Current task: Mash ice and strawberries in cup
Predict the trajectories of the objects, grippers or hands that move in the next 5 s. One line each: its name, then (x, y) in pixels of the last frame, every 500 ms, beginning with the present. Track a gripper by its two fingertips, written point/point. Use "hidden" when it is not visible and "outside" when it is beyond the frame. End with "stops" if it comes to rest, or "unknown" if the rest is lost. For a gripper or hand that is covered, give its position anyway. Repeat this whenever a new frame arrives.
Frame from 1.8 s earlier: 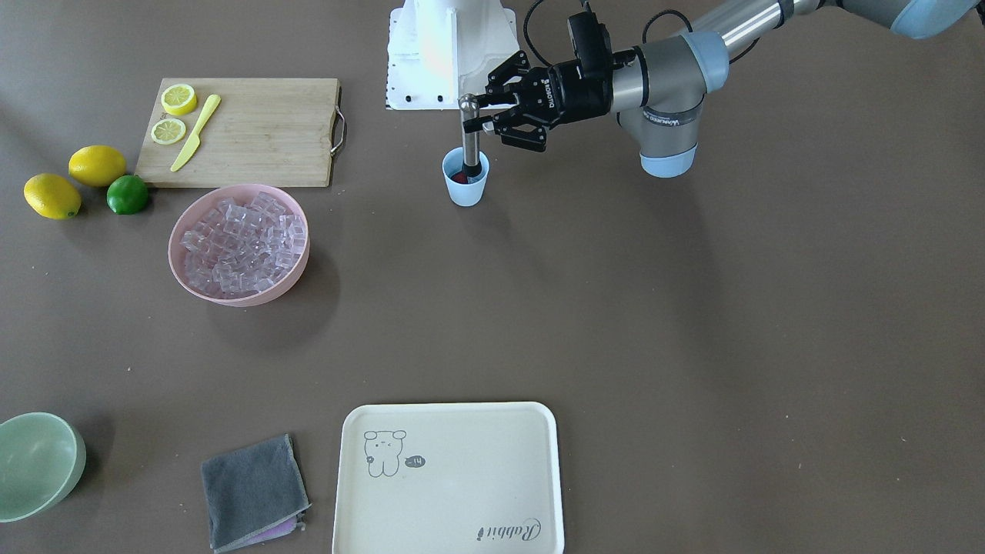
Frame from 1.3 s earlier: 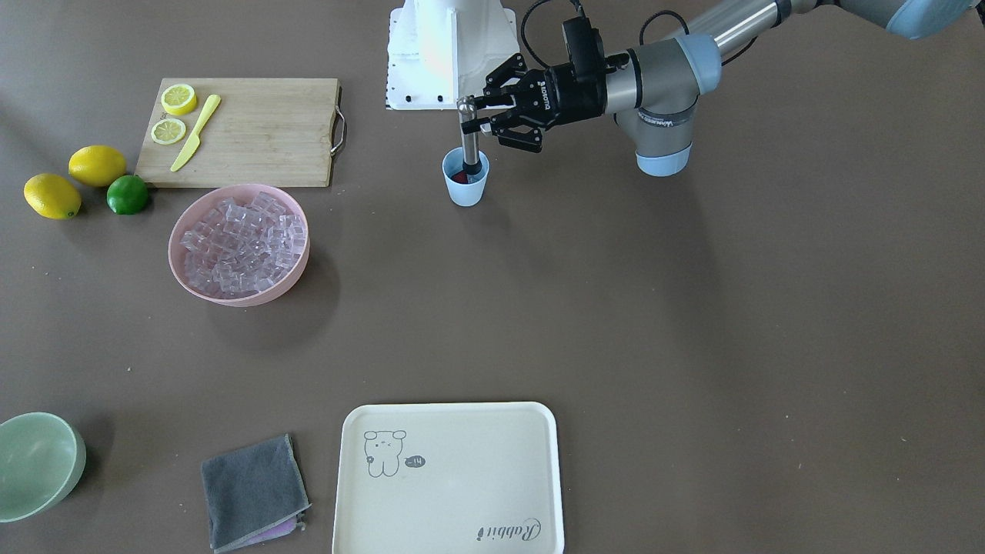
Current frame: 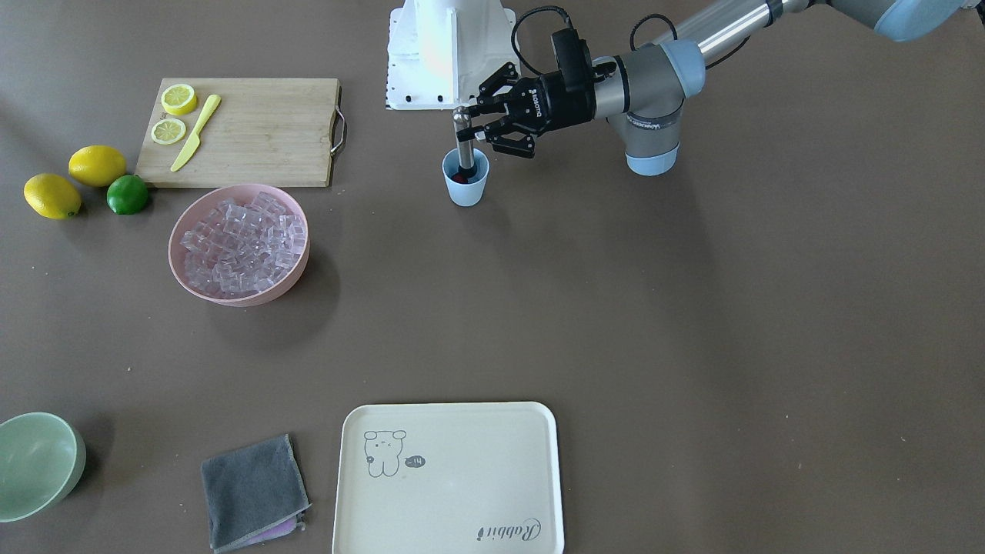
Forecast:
steel muddler with black tip: (465, 143) (464, 134) (463, 124) (578, 152) (734, 194) (890, 235) (959, 239) (978, 221) (971, 240) (964, 255) (961, 253)
robot's left gripper: (452, 133)/(448, 116) (450, 134)/(447, 117) (448, 114)/(444, 95) (491, 166)/(484, 145) (646, 264)/(633, 243) (924, 317)/(910, 303) outside outside outside (981, 305)/(963, 302) (980, 286)/(962, 284)

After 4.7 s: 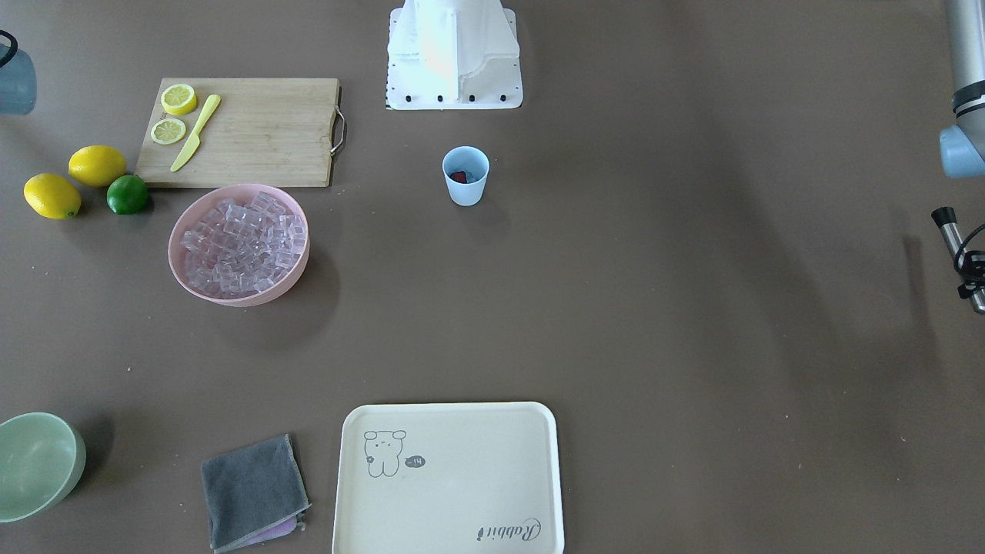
steel muddler with black tip: (962, 260) (961, 249) (961, 238) (958, 237) stops
robot's left gripper: (980, 299)/(963, 296) (980, 281)/(963, 279) (981, 272)/(964, 271) (976, 273)/(958, 272) outside/(954, 281) outside outside outside outside stops

